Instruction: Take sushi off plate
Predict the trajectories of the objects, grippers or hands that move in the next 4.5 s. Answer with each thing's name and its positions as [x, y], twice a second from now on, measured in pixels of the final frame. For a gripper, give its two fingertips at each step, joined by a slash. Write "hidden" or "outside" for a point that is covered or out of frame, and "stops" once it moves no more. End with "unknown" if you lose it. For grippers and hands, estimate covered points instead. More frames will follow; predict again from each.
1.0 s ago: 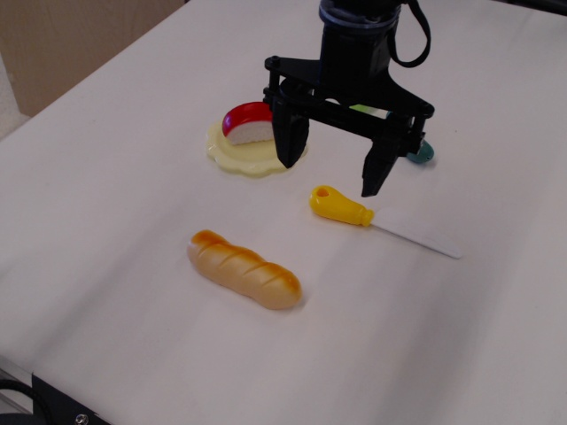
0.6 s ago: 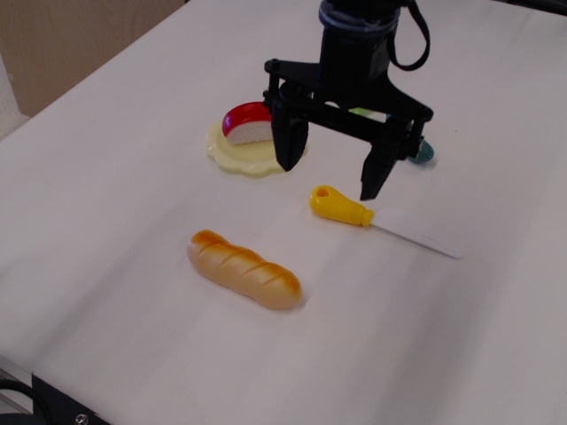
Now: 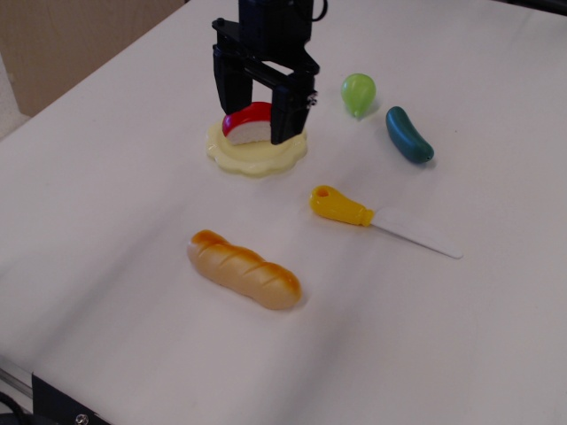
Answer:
red and white sushi: [253, 123] [253, 123] [253, 123] [249, 119] [243, 118] [210, 100] [144, 166] [140, 189] [147, 202] [147, 202]
black robot gripper: [236, 112]/[280, 143] [243, 96]/[276, 127] [235, 101]/[265, 132] [231, 108]/[260, 136] [233, 119]/[256, 138] [198, 102]/[228, 123] [129, 166]/[166, 187] [123, 191]/[159, 210] [124, 205]/[167, 224] [113, 143]/[173, 161]

